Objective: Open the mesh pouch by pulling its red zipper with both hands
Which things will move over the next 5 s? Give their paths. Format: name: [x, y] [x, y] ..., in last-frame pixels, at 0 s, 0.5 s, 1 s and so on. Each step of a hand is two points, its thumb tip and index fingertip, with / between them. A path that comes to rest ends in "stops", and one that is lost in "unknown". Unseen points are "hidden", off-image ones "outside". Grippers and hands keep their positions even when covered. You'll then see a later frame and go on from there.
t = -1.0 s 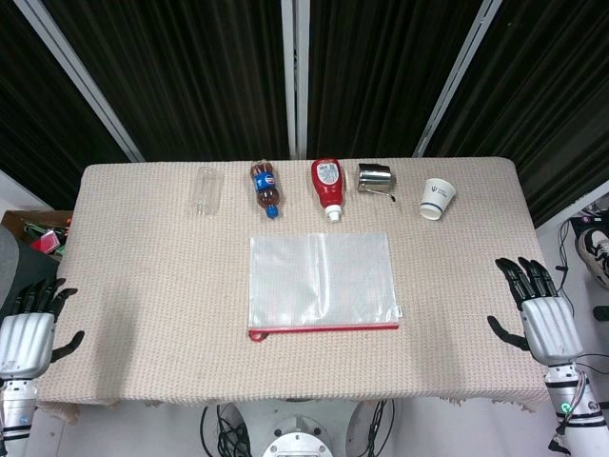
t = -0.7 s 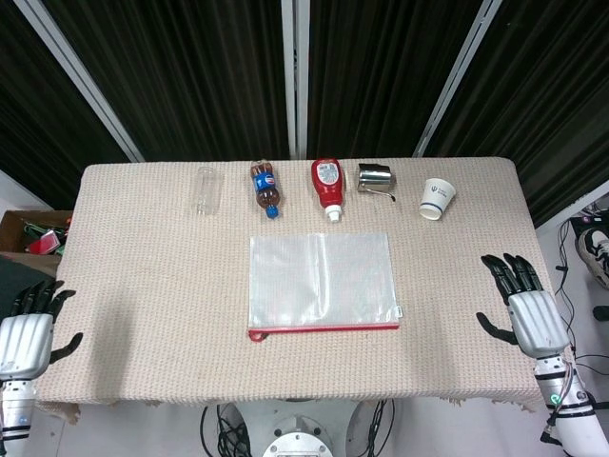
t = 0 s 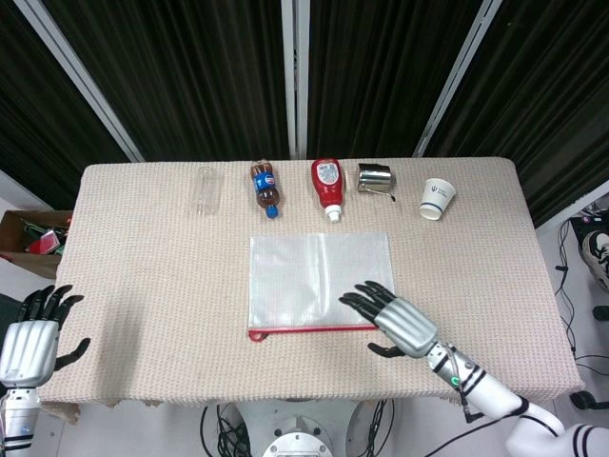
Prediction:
left robot hand: [88, 340]/[83, 297] [92, 337]/[88, 295] [84, 339]/[78, 297] [80, 341]/[73, 299] [80, 340]/[74, 299] [81, 339]/[75, 297] [81, 340]/[75, 299] [83, 340]/[77, 298] [132, 326]/[133, 284] [201, 316]/[211, 282] [227, 324]/[240, 287]
right robot hand: [369, 345]/[341, 299] [304, 341]/[269, 307] [259, 337]/[230, 303] [230, 344]/[195, 320] [234, 347]/[209, 335] [233, 342]/[219, 336] [230, 341]/[221, 337] [228, 341]/[218, 336] [228, 340]/[219, 336] [231, 334]/[222, 331] [234, 328]/[224, 324]

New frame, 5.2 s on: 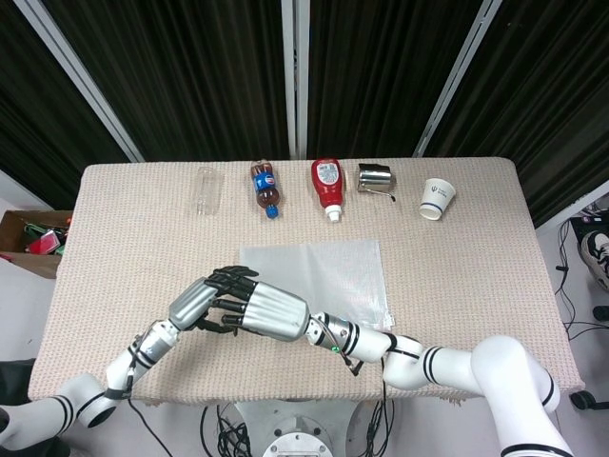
mesh pouch with red zipper: [313, 288] [313, 287] [311, 287] [306, 288] [296, 287] [286, 282] [275, 276] [260, 268] [262, 263] [275, 262] [282, 266]
left robot hand: [233, 329]/[247, 288] [249, 328]/[255, 299] [250, 328]/[252, 305] [245, 328]/[246, 309] [238, 323]/[238, 310] [226, 308]/[223, 298] [211, 292]/[205, 284] [194, 283]/[186, 275] [189, 289]/[184, 281] [184, 296]/[184, 283] [149, 299]/[152, 265]
right robot hand: [235, 326]/[225, 322] [237, 321]/[226, 317] [237, 320]/[226, 316] [243, 323]/[233, 320] [258, 322]/[248, 319] [277, 320]/[267, 316] [298, 317]/[289, 313] [331, 313]/[321, 308] [366, 306]/[357, 299] [389, 298]/[379, 282] [443, 279]/[428, 229]

